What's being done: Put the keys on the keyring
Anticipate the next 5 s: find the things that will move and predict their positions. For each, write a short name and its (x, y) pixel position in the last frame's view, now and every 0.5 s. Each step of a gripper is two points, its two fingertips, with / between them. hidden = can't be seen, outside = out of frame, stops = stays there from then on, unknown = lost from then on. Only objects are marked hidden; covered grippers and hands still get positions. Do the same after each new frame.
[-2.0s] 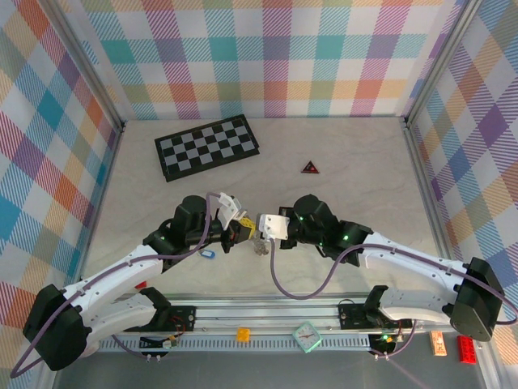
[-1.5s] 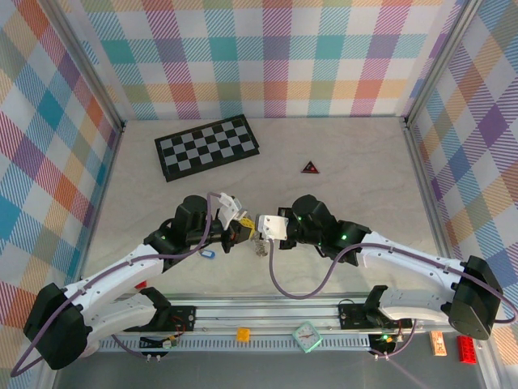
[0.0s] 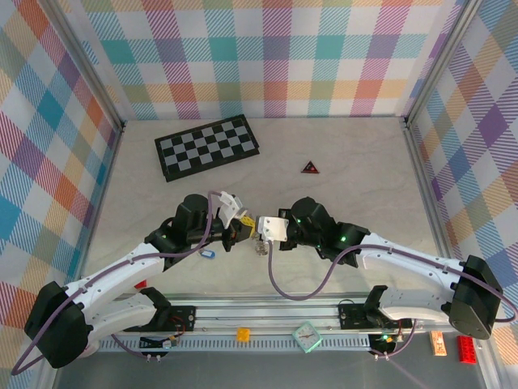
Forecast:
large metal keyring: (256, 233) (256, 233) (256, 233) (258, 236) (261, 240) stops

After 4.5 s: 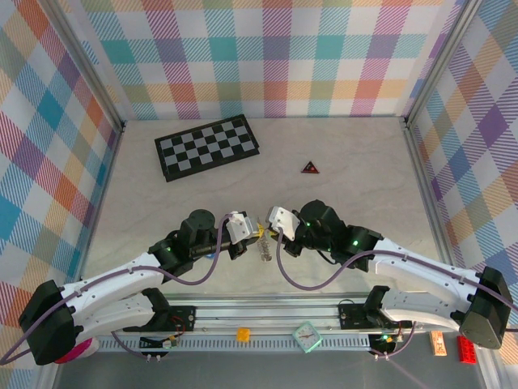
robot's right gripper: (271, 231)/(271, 231) (270, 231)/(270, 231) (270, 231)/(270, 231) (269, 230)/(269, 230) (268, 230)/(268, 230) (268, 229)/(268, 229) (266, 228)/(266, 228) (265, 229)/(265, 229) (264, 232)/(264, 232) (263, 233)/(263, 233) (264, 244)/(266, 235)

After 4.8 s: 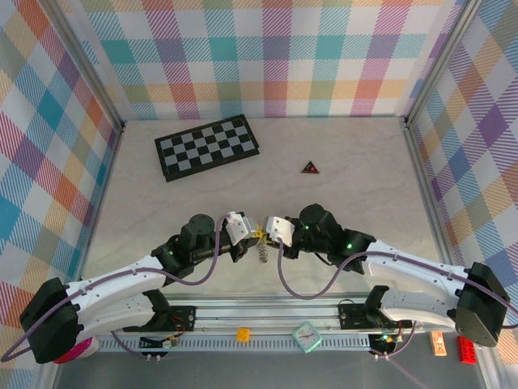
robot's right gripper: (264, 238)/(265, 236) (273, 246)/(275, 236) (280, 230)/(283, 221) (271, 235)/(272, 228) (271, 228)/(271, 228) (269, 234)/(270, 229) (279, 232)/(281, 226) (276, 235)/(277, 227) (272, 237)/(272, 229) (270, 235)/(270, 233) (270, 232)/(270, 232)

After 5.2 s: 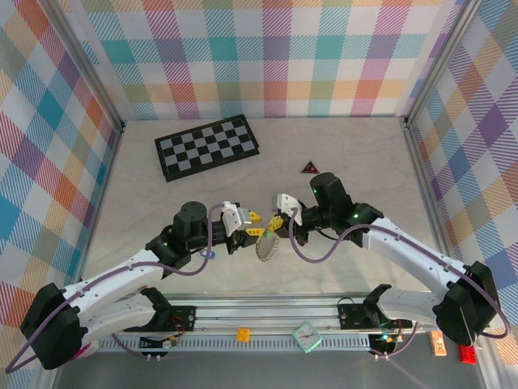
large metal keyring: (267, 241) (265, 249) (266, 268) (267, 267) (269, 265) (270, 264) (270, 263) (268, 260) (265, 252) (263, 243) (266, 247)
robot's left gripper: (261, 220)/(264, 230) (263, 231)/(263, 231) (247, 215)/(252, 221) (224, 214)/(232, 217) (217, 217)/(224, 219) (217, 216)/(223, 219) (217, 217)/(223, 219) (217, 217)/(223, 219) (222, 219)/(225, 221) (243, 232)/(243, 232) (252, 246)/(252, 246)
robot's right gripper: (269, 229)/(269, 229) (266, 232)/(266, 232) (266, 249)/(270, 243) (264, 294)/(264, 283) (256, 294)/(254, 286) (257, 296)/(254, 287) (257, 297)/(256, 290) (257, 293)/(257, 292) (256, 271)/(256, 271) (260, 252)/(260, 252) (261, 245)/(261, 245)

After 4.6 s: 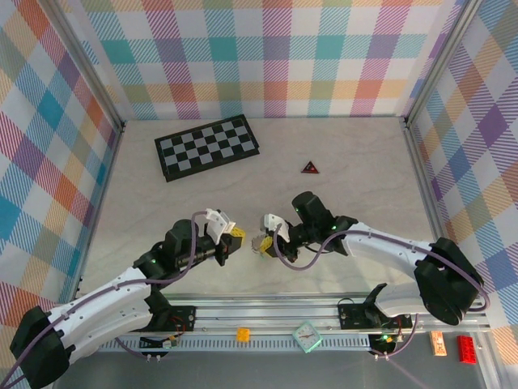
large metal keyring: (262, 242) (267, 247) (271, 253) (269, 255) (266, 256) (264, 255) (261, 255) stops
robot's left gripper: (245, 234)/(245, 234) (252, 247)/(252, 247) (250, 244)/(250, 245) (252, 245)/(253, 245) (256, 244)/(257, 244) (245, 240)/(247, 242) (251, 241)/(253, 243) (249, 238)/(252, 240) stops
robot's right gripper: (261, 250)/(261, 250) (261, 245)/(261, 245) (259, 241)/(259, 241) (258, 241)/(258, 241) (256, 239)/(256, 239) (256, 238)/(256, 238) stops

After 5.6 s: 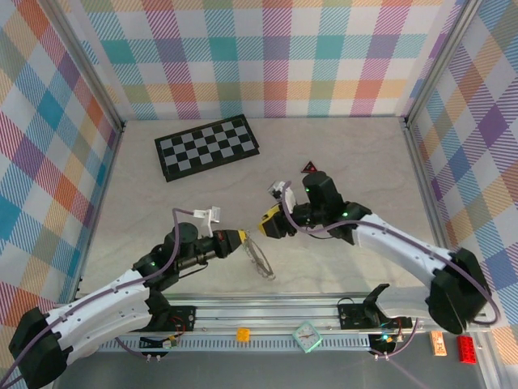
large metal keyring: (259, 256) (247, 247) (242, 249) (240, 248) (240, 247) (240, 247) (240, 247) (241, 247) (245, 245) (255, 243) (257, 246)
key with green tag: (248, 246) (239, 243) (238, 246) (240, 244) (241, 244) (241, 245) (241, 246) (242, 246) (244, 244) (257, 242) (262, 246)
robot's left gripper: (244, 234)/(244, 234) (237, 229)/(237, 229) (235, 233)/(235, 233) (232, 236)/(232, 236) (232, 236)/(232, 235) (232, 235)/(232, 235) (233, 235)/(233, 235) (234, 236)/(234, 236) (216, 223)/(229, 213) (221, 219)/(229, 226) (247, 232)/(250, 240)
robot's right gripper: (258, 227)/(263, 219) (250, 260)/(251, 253) (241, 255)/(244, 242) (240, 247)/(240, 247) (243, 247)/(243, 247) (244, 254)/(248, 242) (236, 248)/(240, 237) (235, 240)/(237, 236) (239, 237)/(239, 237) (254, 232)/(254, 232) (256, 238)/(256, 238)

